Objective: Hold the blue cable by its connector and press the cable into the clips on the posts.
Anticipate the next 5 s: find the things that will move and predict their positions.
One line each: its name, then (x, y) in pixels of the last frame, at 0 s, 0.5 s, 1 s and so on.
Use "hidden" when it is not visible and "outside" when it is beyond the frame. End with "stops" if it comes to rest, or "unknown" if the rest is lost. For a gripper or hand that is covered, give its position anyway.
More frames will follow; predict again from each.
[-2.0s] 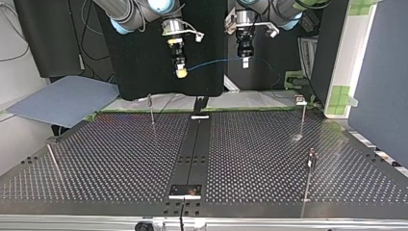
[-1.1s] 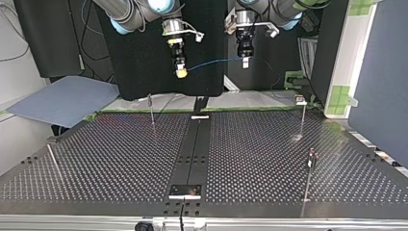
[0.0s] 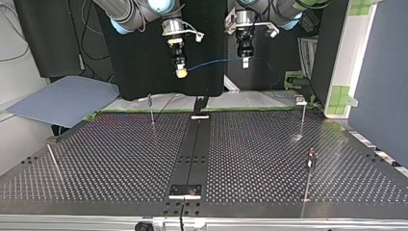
blue cable: (247, 59) (247, 59) (247, 59) (247, 59) (247, 59) (247, 59) (246, 59) (246, 59) (245, 59) (248, 61) (250, 68)
robot's left gripper: (246, 67) (246, 67) (246, 67) (246, 67) (246, 67) (246, 66) (246, 66) (242, 65) (241, 64) (248, 67) (256, 75)
robot's right gripper: (182, 73) (182, 73) (182, 73) (182, 73) (182, 73) (182, 73) (185, 68) (183, 70) (181, 69) (185, 78) (190, 87)

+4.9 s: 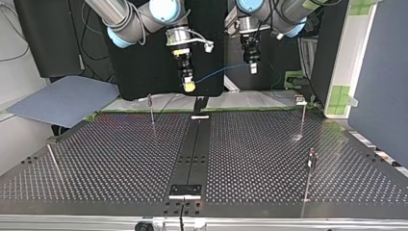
blue cable: (249, 64) (254, 84) (263, 94) (272, 104) (280, 114) (287, 123) (289, 131) (292, 140) (295, 145) (297, 154) (298, 161)
robot's left gripper: (254, 72) (262, 91) (278, 105) (307, 109) (313, 120) (331, 133) (348, 152) (339, 157) (339, 166) (340, 171) (344, 181)
robot's right gripper: (190, 86) (185, 93) (180, 100) (189, 112) (195, 126) (198, 132) (200, 136) (200, 136) (201, 136) (193, 145) (186, 154)

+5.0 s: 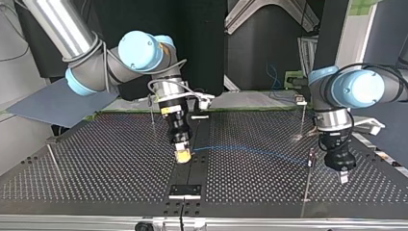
robot's left gripper: (344, 181) (346, 189) (346, 192) (347, 193) (344, 193) (345, 187) (349, 173) (331, 151) (325, 148) (327, 149) (330, 149)
robot's right gripper: (186, 154) (177, 166) (182, 173) (181, 181) (185, 177) (186, 175) stops

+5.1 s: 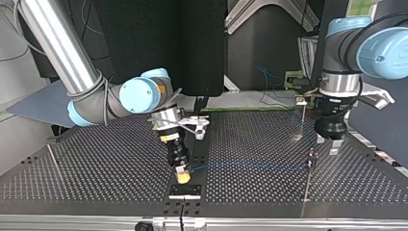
robot's left gripper: (328, 147) (326, 153) (326, 152) (324, 149) (301, 140) (287, 149) (285, 155) (286, 162) (289, 170) (289, 179) (292, 178)
robot's right gripper: (185, 174) (184, 174) (183, 174) (181, 175) (177, 176) stops

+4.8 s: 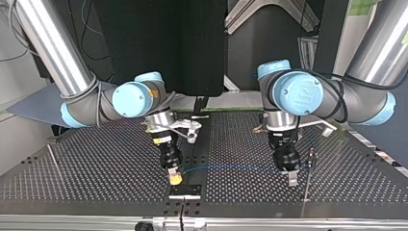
blue cable: (295, 170) (295, 170) (295, 169) (295, 166) (296, 163) (295, 159) (292, 154) (289, 150) (287, 146) (285, 144) (284, 143)
robot's left gripper: (289, 178) (291, 179) (285, 178) (281, 176) (275, 168) (259, 155) (250, 146) (245, 138) (234, 126) (226, 117) (214, 106)
robot's right gripper: (177, 176) (178, 176) (177, 176) (177, 175) (177, 170) (179, 156) (180, 139) (176, 127) (168, 117) (166, 102) (159, 89)

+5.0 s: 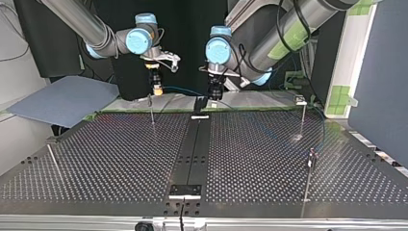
blue cable: (284, 143) (282, 143) (280, 142) (276, 139) (273, 136) (271, 136) (268, 138) (265, 137) stops
robot's left gripper: (214, 106) (203, 97) (192, 93) (178, 87) (173, 85) (172, 83) (168, 86) (163, 89) (162, 91) (164, 91) (166, 92)
robot's right gripper: (159, 89) (150, 83) (146, 86) (141, 90) (136, 90) (134, 87) (126, 88) (121, 94) (118, 94) (120, 92) (117, 94)

